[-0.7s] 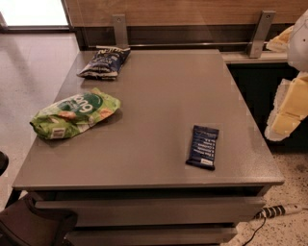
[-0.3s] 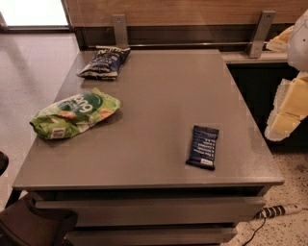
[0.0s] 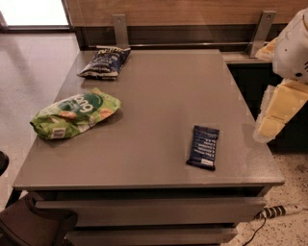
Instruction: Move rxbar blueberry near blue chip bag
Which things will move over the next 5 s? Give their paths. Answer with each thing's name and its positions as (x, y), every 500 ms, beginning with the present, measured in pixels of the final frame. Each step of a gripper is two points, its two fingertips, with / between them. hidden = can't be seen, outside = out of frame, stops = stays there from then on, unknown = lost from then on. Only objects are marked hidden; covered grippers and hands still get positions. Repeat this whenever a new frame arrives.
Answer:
dark blue rxbar blueberry bar: (203, 147) (203, 147) (203, 147) (203, 147) (203, 147) (202, 147) (203, 147) (204, 148) (206, 143) (205, 127) (186, 91)
robot gripper with yellow fingers: (257, 56)/(259, 139) (244, 74)/(244, 148) (230, 89)/(230, 159) (217, 102)/(218, 170) (205, 112)/(208, 178) (198, 120)/(202, 178) (194, 126)/(197, 169) (192, 131)/(195, 163) (194, 128)/(198, 159) (192, 114)/(196, 142) (174, 78)/(179, 104)

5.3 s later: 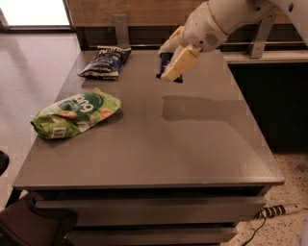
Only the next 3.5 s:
dark blue rxbar blueberry bar: (170, 66) (163, 52) (155, 37) (149, 31) (146, 40) (143, 49) (141, 52) (141, 52)
robot gripper with yellow fingers: (160, 52)/(164, 78) (154, 38)/(155, 63) (148, 23)/(145, 48) (142, 17)/(137, 40) (138, 29)/(134, 48) (134, 41)/(130, 55) (132, 45)/(128, 57) (131, 46)/(128, 57)

